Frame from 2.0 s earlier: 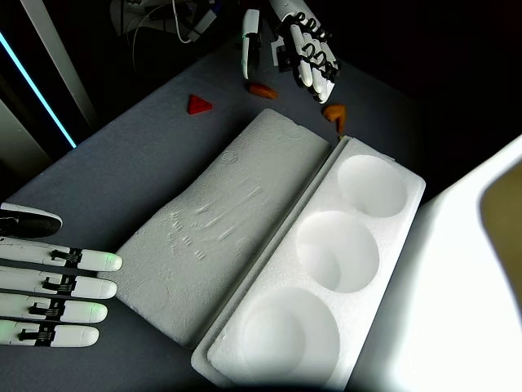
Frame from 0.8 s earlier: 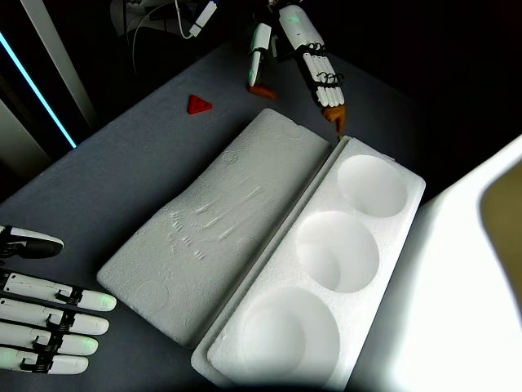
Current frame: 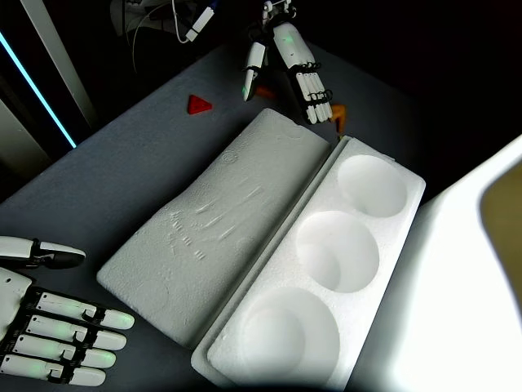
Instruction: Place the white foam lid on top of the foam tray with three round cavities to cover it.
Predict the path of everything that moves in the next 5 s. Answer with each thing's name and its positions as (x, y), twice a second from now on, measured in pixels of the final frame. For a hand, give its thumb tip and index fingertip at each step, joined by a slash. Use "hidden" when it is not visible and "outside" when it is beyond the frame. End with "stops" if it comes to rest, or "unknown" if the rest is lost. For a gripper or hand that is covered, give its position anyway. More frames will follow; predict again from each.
white foam lid: (219, 225) (219, 225) (219, 226) (217, 228) (223, 224) (232, 217) (241, 209) (285, 228) (326, 252) (334, 271) (342, 276)
left robot hand: (84, 257)/(133, 322) (95, 269)/(142, 335) (102, 274)/(149, 340) (107, 274)/(153, 338) (103, 271)/(154, 342) (93, 266)/(152, 349) (84, 262)/(150, 357) (126, 286)/(196, 385) (183, 315)/(241, 390) (194, 332)/(247, 390) (201, 325)/(253, 390)
right robot hand: (245, 100)/(313, 123) (245, 106)/(313, 129) (247, 111)/(311, 132) (251, 114)/(309, 135) (258, 105)/(320, 120) (268, 88)/(339, 94) (279, 71)/(358, 69) (308, 85)/(393, 80) (334, 105)/(423, 105) (339, 122)/(423, 123) (333, 124)/(421, 122)

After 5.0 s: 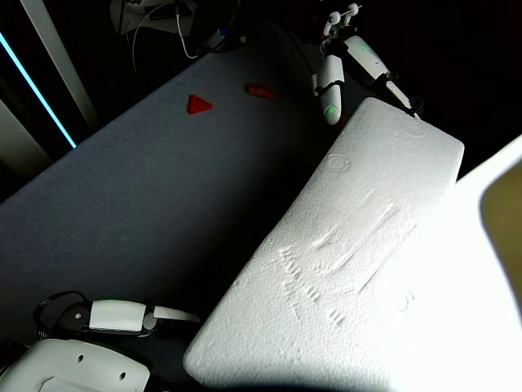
white foam lid: (342, 276) (339, 274) (335, 271) (331, 267) (328, 264) (331, 268) stops
left robot hand: (201, 325)/(253, 390) (198, 325)/(250, 390) (194, 325)/(246, 390) (187, 326)/(238, 390) (181, 328)/(231, 390) (175, 329)/(223, 390) (166, 332)/(214, 390) (150, 327)/(201, 390) (118, 296)/(178, 382) (94, 260)/(152, 323) (87, 205)/(154, 237)
right robot hand: (333, 124)/(421, 122) (330, 122)/(420, 122) (327, 122)/(417, 121) (324, 124)/(411, 119) (320, 126)/(406, 117) (320, 127)/(403, 117) (319, 123)/(401, 112) (315, 112)/(396, 105) (298, 97)/(388, 106) (276, 82)/(358, 95) (239, 64)/(314, 86)

